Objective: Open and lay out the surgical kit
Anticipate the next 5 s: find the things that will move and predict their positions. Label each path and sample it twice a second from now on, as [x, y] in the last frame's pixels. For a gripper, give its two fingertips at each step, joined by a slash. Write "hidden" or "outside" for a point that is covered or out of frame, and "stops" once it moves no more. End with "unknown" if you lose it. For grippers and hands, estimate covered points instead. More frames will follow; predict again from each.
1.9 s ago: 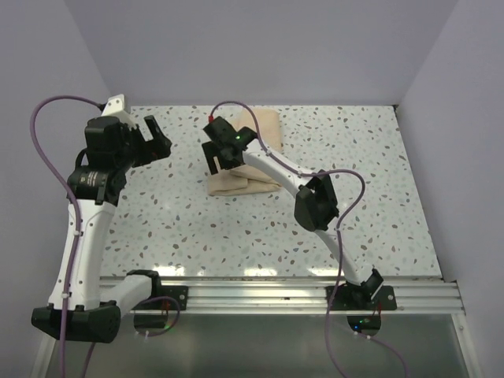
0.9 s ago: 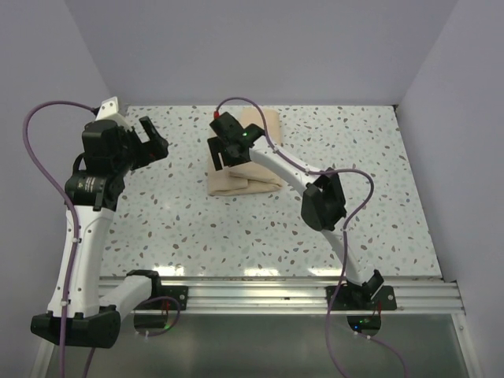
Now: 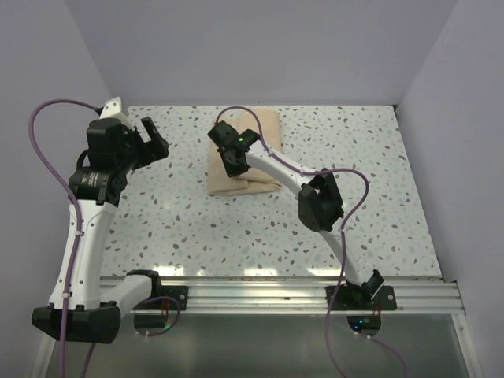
beige wrapping cloth: [246, 154] [246, 154] [247, 154] [253, 155] [262, 155] [270, 156] [259, 156] [253, 158] stops
robot's left gripper: [139, 153]/[166, 143] [139, 152]/[167, 143] [145, 151]/[164, 145] [188, 140]/[201, 139] [222, 166]/[246, 174] [236, 174]/[240, 175] [191, 153]/[196, 153] [157, 182]/[184, 179] [156, 187]/[183, 182] [157, 200]/[183, 195] [157, 203]/[184, 197]
robot's right gripper: [235, 174]/[238, 173] [227, 177]/[240, 173] [236, 176]/[236, 176] [267, 149]/[267, 149] [306, 165]/[332, 167] [318, 161]/[345, 165] [316, 153]/[343, 157] [305, 127]/[329, 134] [312, 122]/[326, 129] [312, 121]/[325, 128] [319, 123]/[324, 125]

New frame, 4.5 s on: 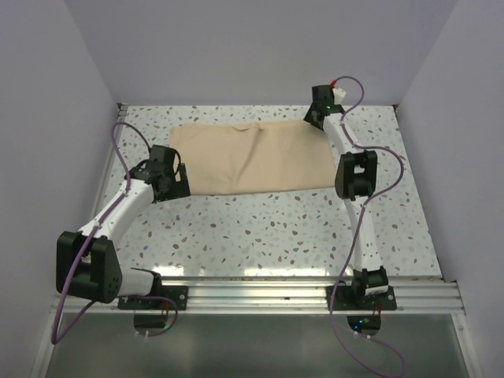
robot's left gripper: [157, 200]/[183, 195] [157, 203]/[184, 197] [156, 205]/[183, 199] [155, 205]/[182, 198] [154, 205]/[181, 198] [154, 203]/[181, 196] [153, 203]/[180, 196] [154, 203]/[181, 196] [154, 204]/[181, 196] [155, 204]/[182, 196] [151, 189]/[177, 178]
robot's right gripper: [312, 121]/[325, 128] [319, 123]/[324, 125] [325, 127]/[325, 127] [319, 110]/[319, 110] [284, 155]/[284, 155] [254, 170]/[279, 168] [252, 176]/[268, 173] [259, 180]/[267, 178] [262, 175]/[262, 175] [286, 133]/[286, 133] [318, 113]/[344, 114]

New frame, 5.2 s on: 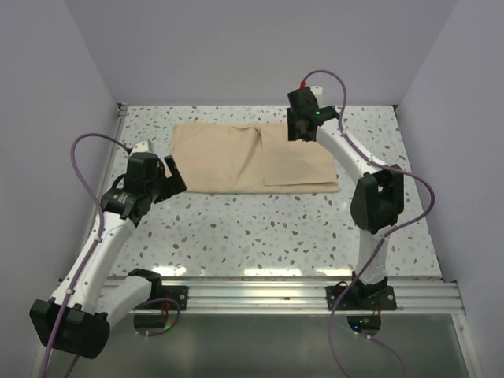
beige wrapping cloth: [252, 158] [252, 158] [252, 158] [252, 158] [252, 158] [252, 158] [252, 158] [252, 158] [252, 158] [253, 170] [252, 185]
robot's left gripper: [157, 192]/[183, 182] [155, 196]/[179, 185] [149, 201]/[173, 190] [148, 203]/[172, 192] [148, 205]/[173, 194] [147, 204]/[172, 193] [143, 203]/[169, 193] [146, 204]/[172, 195] [148, 203]/[176, 195] [141, 173]/[170, 164] [141, 164]/[171, 155]
robot's right gripper: [299, 136]/[326, 135] [274, 175]/[295, 173] [257, 180]/[277, 176] [266, 181]/[275, 179] [273, 180]/[273, 180] [270, 175]/[270, 175] [261, 179]/[276, 177] [268, 182]/[269, 182] [271, 181]/[271, 181] [281, 195]/[281, 195] [317, 258]/[317, 258]

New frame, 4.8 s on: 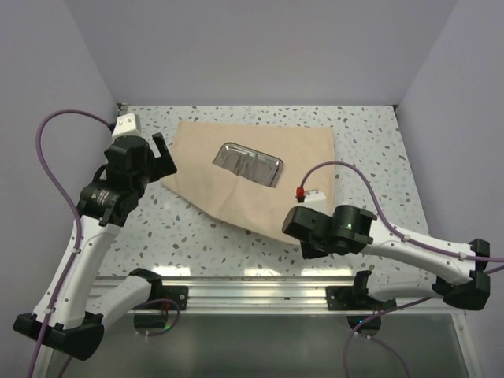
beige wrapping cloth: [254, 177] [251, 194] [251, 198] [251, 198] [250, 199] [249, 202] [248, 204] [250, 201] [248, 188] [244, 180] [244, 180]
steel tray of surgical instruments: [247, 169] [247, 169] [247, 169] [247, 169] [247, 169] [247, 169] [247, 169] [246, 165] [245, 153] [245, 145] [245, 145]
robot's left gripper: [141, 166]/[170, 158] [137, 167]/[166, 158] [160, 226]/[185, 215] [168, 243]/[189, 232] [184, 231]/[184, 231] [170, 259]/[196, 244] [168, 186]/[193, 173] [179, 181]/[199, 174] [182, 154]/[201, 146] [181, 170]/[201, 162] [181, 199]/[200, 191]
robot's right gripper: [307, 249]/[307, 249] [307, 258]/[334, 265] [294, 195]/[325, 204] [277, 177]/[306, 178] [284, 176]/[312, 176] [295, 174]/[321, 178] [301, 153]/[325, 160] [299, 149]/[308, 152] [301, 132]/[308, 136] [303, 115]/[321, 126] [249, 124]/[261, 127]

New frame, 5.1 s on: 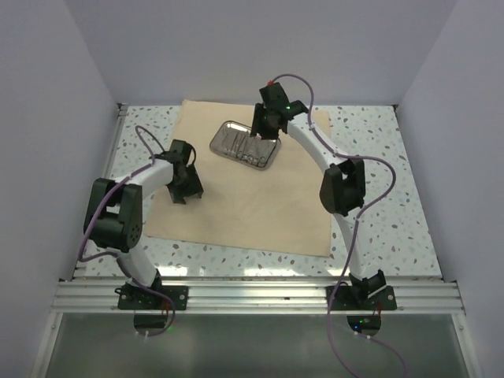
steel tray of surgical instruments: [245, 145] [245, 145] [244, 145] [243, 144] [243, 144] [243, 144] [240, 144] [233, 170] [229, 193] [237, 203] [242, 209]
robot's left gripper: [186, 202]/[200, 196] [186, 207]/[196, 202] [184, 211]/[194, 207] [183, 213]/[193, 209] [182, 214]/[192, 210] [182, 214]/[192, 210] [181, 213]/[191, 210] [176, 200]/[196, 194] [175, 197]/[195, 190] [174, 196]/[194, 190] [203, 201]/[217, 201]
robot's right gripper: [252, 135]/[262, 137] [274, 162]/[282, 163] [273, 162]/[280, 163] [272, 158]/[278, 160] [269, 146]/[275, 148] [267, 159]/[273, 161] [270, 158]/[270, 158] [263, 174]/[263, 174] [273, 203]/[273, 203] [270, 215]/[288, 215] [287, 197]/[311, 198]

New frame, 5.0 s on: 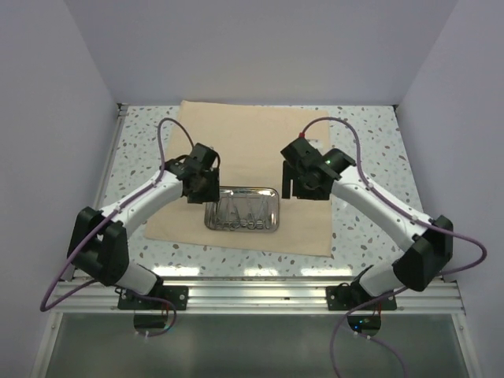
robot's left gripper: [203, 202]/[217, 201] [226, 194]/[237, 193] [232, 192]/[242, 191] [227, 177]/[238, 175] [223, 194]/[233, 193] [226, 195]/[231, 194] [231, 189]/[231, 189] [222, 192]/[240, 191] [219, 204]/[229, 203] [222, 205]/[232, 205] [228, 204]/[236, 204]
robot's right gripper: [289, 196]/[313, 197] [300, 194]/[327, 193] [302, 196]/[328, 194] [303, 196]/[329, 194] [304, 199]/[329, 197] [305, 201]/[329, 199] [305, 201]/[329, 199] [305, 201]/[330, 199] [308, 202]/[333, 201] stops

